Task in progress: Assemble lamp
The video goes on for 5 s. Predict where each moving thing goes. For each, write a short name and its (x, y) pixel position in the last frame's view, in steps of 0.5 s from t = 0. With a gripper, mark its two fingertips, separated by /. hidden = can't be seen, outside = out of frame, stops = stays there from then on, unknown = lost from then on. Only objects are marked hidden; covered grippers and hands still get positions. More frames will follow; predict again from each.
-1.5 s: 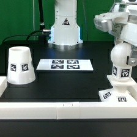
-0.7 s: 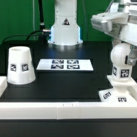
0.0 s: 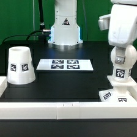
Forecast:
gripper: (121, 63)/(125, 58) (116, 61)/(131, 59) (112, 60)/(134, 60) (109, 59)/(135, 61) (110, 58)/(135, 62) (115, 57)/(134, 62) (115, 56)/(136, 62) (112, 57)/outside (110, 58)/outside (111, 60)/outside (116, 61)/(133, 55)

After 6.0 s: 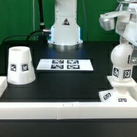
white lamp bulb: (124, 62) (124, 63) (124, 63) (123, 62) (122, 61) (119, 60) (113, 60) (110, 60) stops
white lamp base: (120, 94) (120, 94) (120, 93) (119, 92) (115, 91) (111, 90) (108, 91) (106, 91) stops
gripper: (132, 63)/(124, 56) (131, 63)/(121, 56) (128, 63)/(124, 56) (122, 61)/(129, 57) (117, 59)/(132, 56) (112, 55)/(132, 53) (89, 32)/(110, 33) (82, 34)/(102, 34) (48, 38)/(69, 36) (27, 38)/(49, 35) (24, 39)/(46, 36)

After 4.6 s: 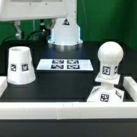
white lamp shade: (21, 66) (21, 66) (21, 66) (21, 66) (22, 65) (22, 65) (29, 60) (46, 48) (62, 36) (87, 20) (100, 12)
gripper: (22, 38)/(45, 36) (21, 40)/(44, 37) (20, 41)/(42, 38) (18, 45)/(39, 42) (21, 51)/(41, 47) (23, 54)/(40, 50) (31, 52)/(32, 52) (46, 42)/(47, 42) (73, 23)/(74, 22) (91, 11)/(92, 11) outside

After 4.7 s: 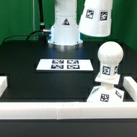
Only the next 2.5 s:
white lamp shade: (97, 13) (102, 11) (124, 11) (121, 21) (116, 41) (113, 47)
gripper: (107, 0)/outside outside outside (134, 7)/(136, 7) (128, 24)/(129, 23) (124, 32)/(126, 31)

